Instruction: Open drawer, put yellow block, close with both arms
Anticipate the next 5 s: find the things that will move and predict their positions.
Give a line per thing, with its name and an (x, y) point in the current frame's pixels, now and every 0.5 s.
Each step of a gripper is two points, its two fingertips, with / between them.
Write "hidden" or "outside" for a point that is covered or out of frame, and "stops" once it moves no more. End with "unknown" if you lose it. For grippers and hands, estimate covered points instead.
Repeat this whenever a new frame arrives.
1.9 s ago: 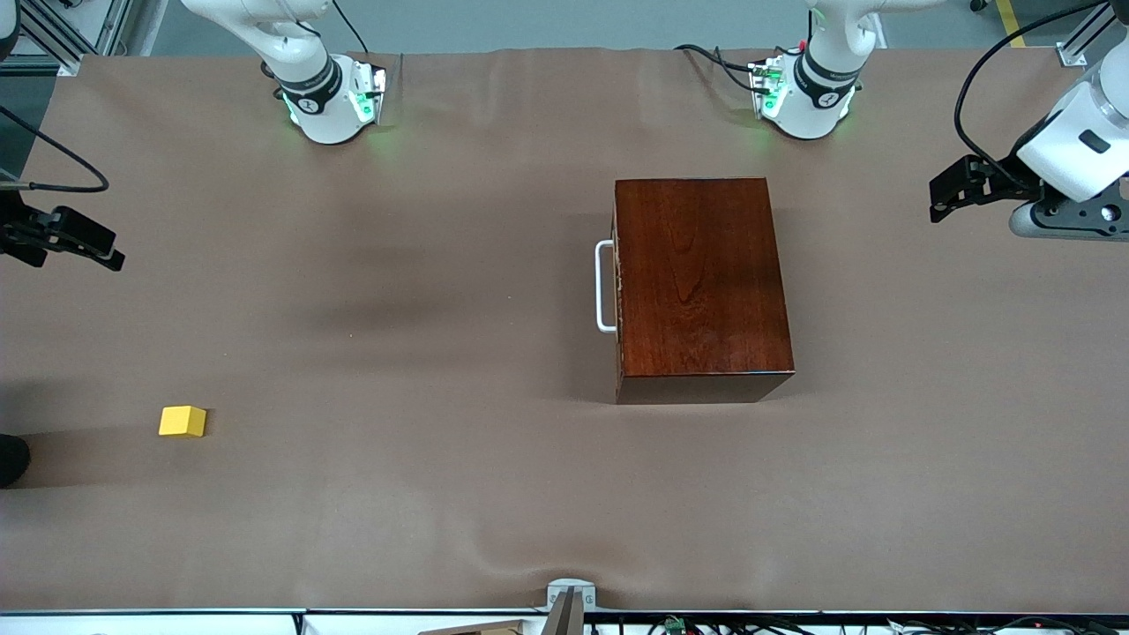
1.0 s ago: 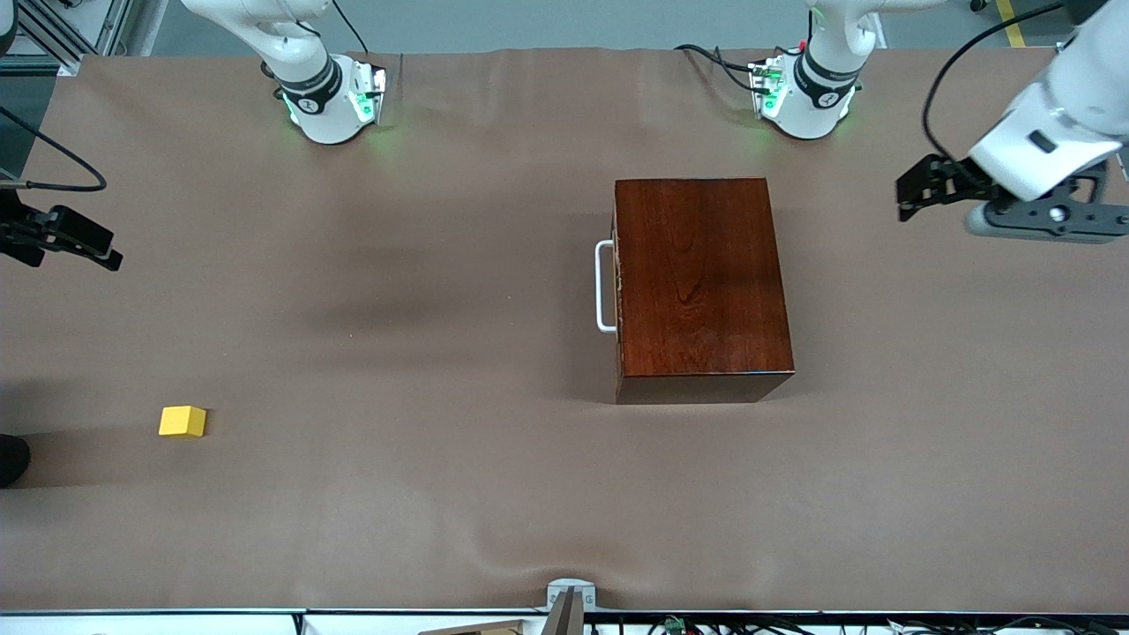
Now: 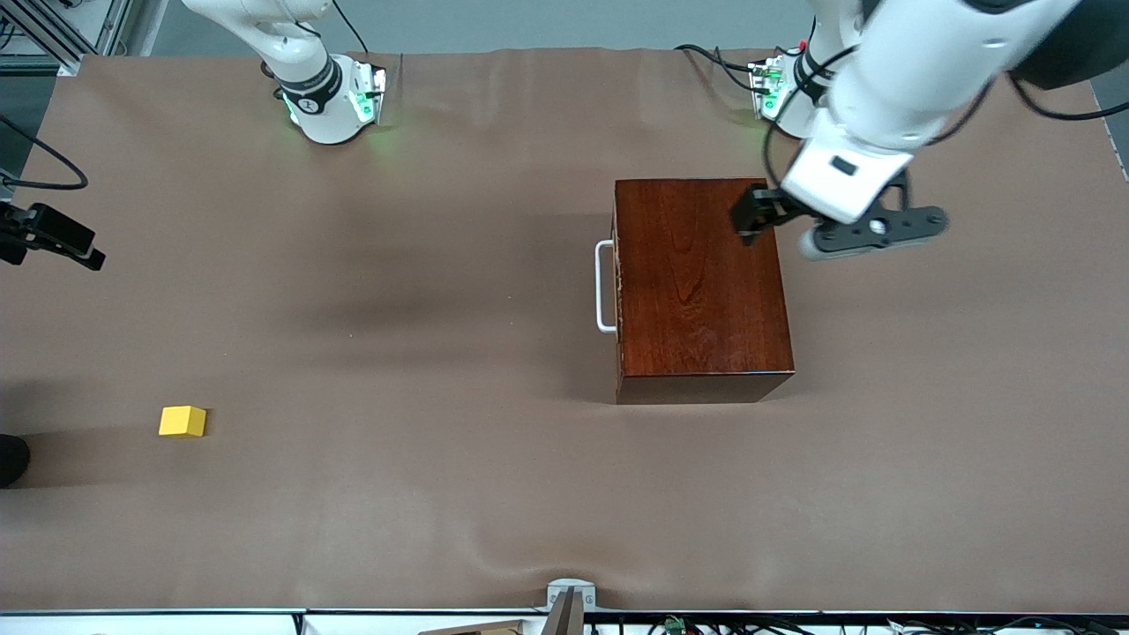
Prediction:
robot's left gripper: (744, 240)/(814, 229) (665, 256)/(726, 231) (618, 267)/(677, 244) (535, 277)/(594, 264) (516, 280)/(571, 270) (520, 287)/(571, 277) (537, 279)/(586, 268) (548, 282)/(596, 274) (551, 288)/(600, 278) (555, 293)/(603, 282) (553, 297)/(600, 287)

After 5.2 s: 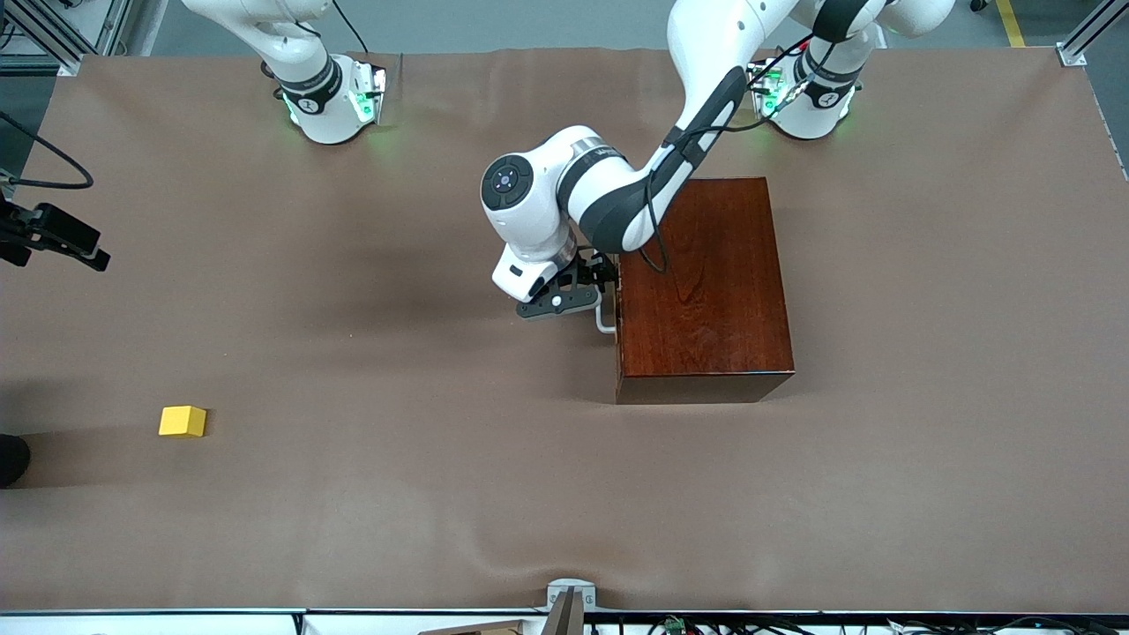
wooden drawer with white handle: (683, 288) (670, 288) (659, 288) (651, 288) (643, 288) (634, 288) (621, 288) (613, 288) stops
robot's left gripper: (551, 298)/(599, 288) (539, 304)/(588, 292) (524, 303)/(573, 292) (518, 303)/(567, 292) (510, 301)/(558, 292) (501, 300)/(550, 292) (488, 298)/(537, 292) (477, 295)/(527, 290) (474, 294)/(524, 288) (462, 288)/(514, 282) (492, 299)/(549, 285)
robot's right gripper: (29, 259)/(103, 264) (29, 259)/(102, 264) (30, 260)/(103, 264) (30, 260)/(103, 264) (30, 260)/(103, 264) (30, 260)/(103, 264) (30, 260)/(103, 264) (31, 260)/(104, 264) (31, 260)/(105, 264) (40, 248)/(112, 252) (45, 238)/(117, 238)

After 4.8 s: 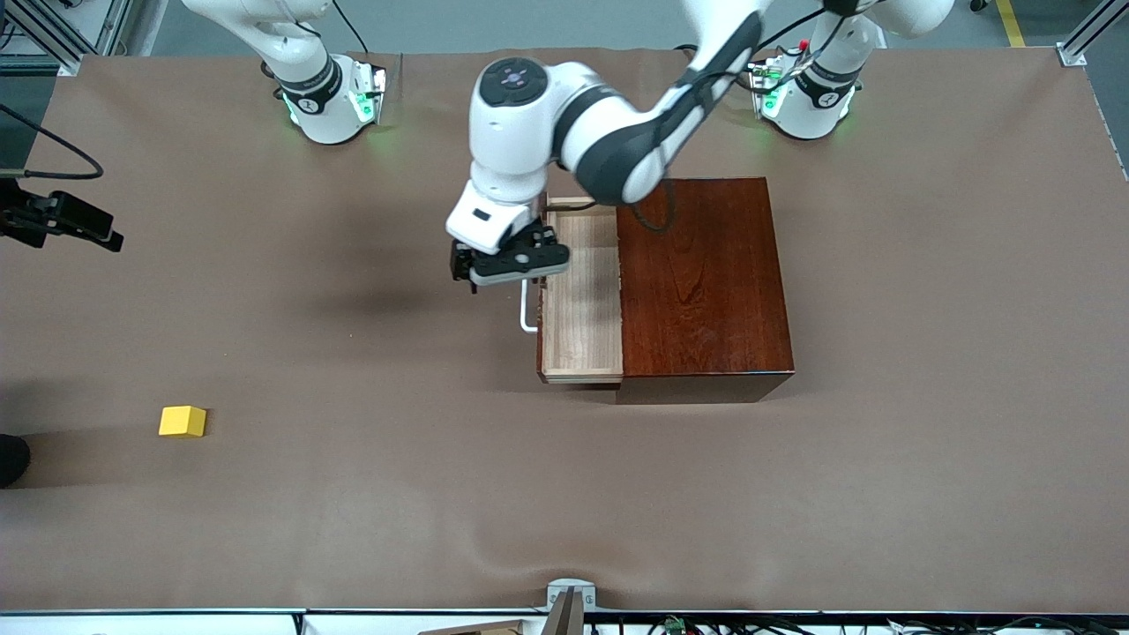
yellow block: (182, 422) (182, 422) (182, 422) (182, 422) (182, 422) (183, 422) (173, 398) (147, 348) (130, 299) (353, 264) (511, 275)
robot's left gripper: (473, 289)/(528, 280) (545, 311)/(606, 298) (698, 372)/(760, 357) (862, 382)/(927, 378) (926, 306)/(997, 309) (940, 275)/(1012, 279) (940, 275)/(1013, 279) (936, 276)/(1008, 281) (916, 273)/(989, 281) (935, 274)/(1008, 280) (933, 274)/(1007, 280)
robot's right gripper: (46, 240)/(117, 244) outside/(74, 244) (7, 314)/(78, 310) (95, 390)/(151, 386) (143, 420)/(192, 416) (158, 425)/(205, 421) (169, 427)/(197, 425) (97, 384)/(131, 379) (111, 306)/(150, 302) (341, 264)/(379, 268) (496, 288)/(531, 290)

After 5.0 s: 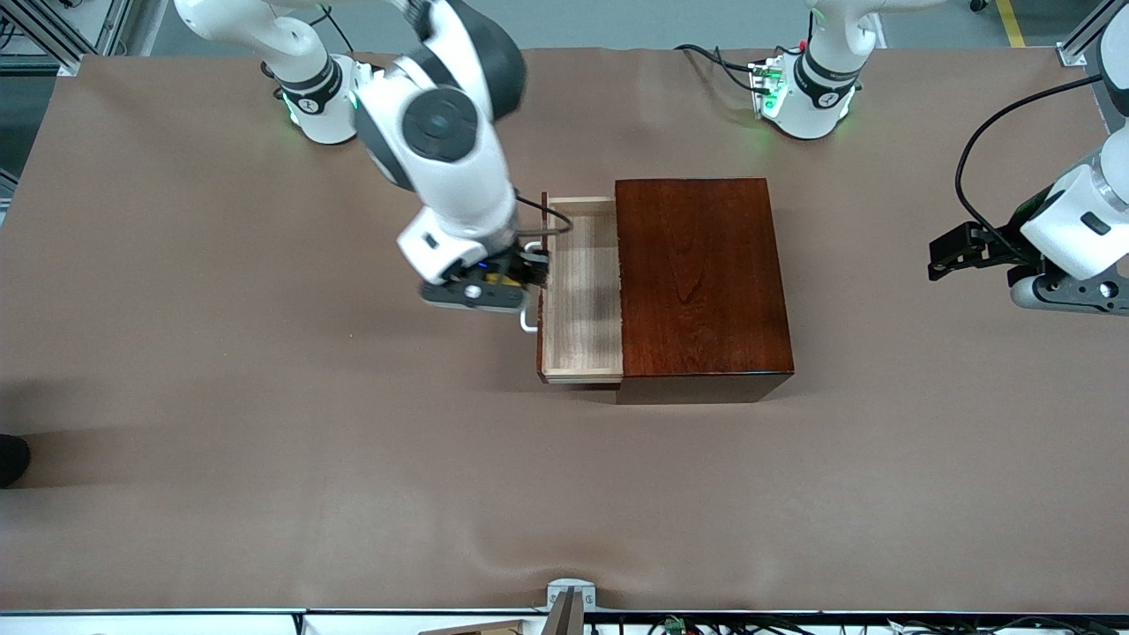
yellow block: (506, 273) (568, 290) (579, 304) (581, 316) (582, 327) stops
robot's right gripper: (489, 285)/(524, 288) (553, 305)/(586, 306) (565, 321)/(596, 323) (570, 327)/(600, 329) (558, 329)/(605, 333) (551, 308)/(605, 314) (464, 238)/(529, 249) (270, 211)/(341, 220) (87, 226)/(162, 229) (40, 243)/(114, 246) (41, 247)/(115, 250)

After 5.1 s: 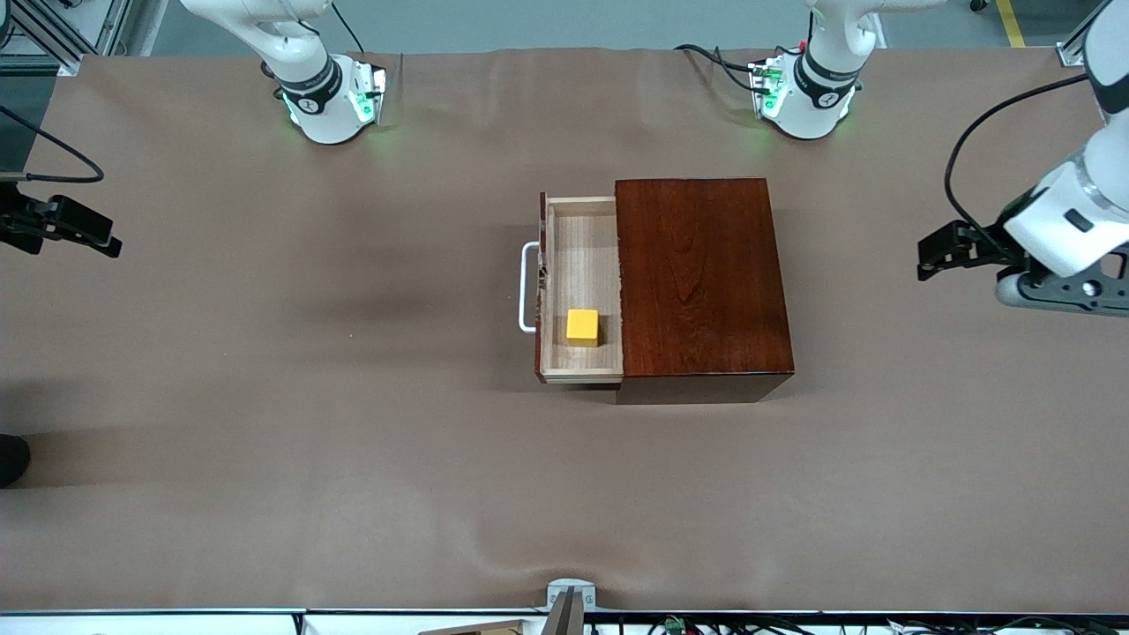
robot's left gripper: (920, 275)/(994, 282) (798, 256)/(868, 265) (686, 237)/(752, 235) (622, 260)/(679, 241) (570, 246)/(616, 215) (555, 245)/(594, 206) (539, 267)/(562, 220) (531, 292)/(538, 242) (520, 293)/(523, 244) stops

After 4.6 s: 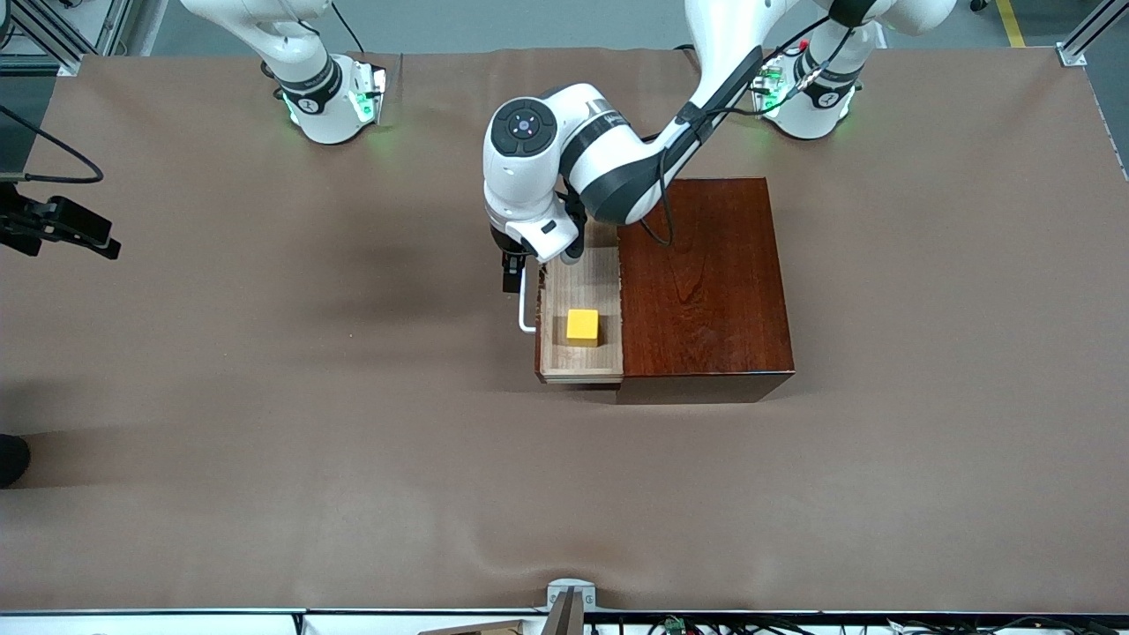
yellow block: (582, 328) (582, 328) (582, 328) (585, 326) (607, 328) (623, 328) hidden hidden hidden hidden hidden
wooden drawer with white handle: (607, 288) (607, 288) (607, 288) (609, 288) (634, 288) (649, 288) (670, 288) (681, 288) stops
robot's left gripper: (511, 284)/(514, 236) (516, 290)/(519, 243) (526, 300)/(529, 254) (531, 299)/(533, 253) (559, 306)/(558, 259) (573, 307)/(570, 259) (598, 305)/(593, 256) (612, 304)/(606, 256) (612, 304)/(607, 256) (610, 303)/(606, 255) (600, 315)/(596, 266)

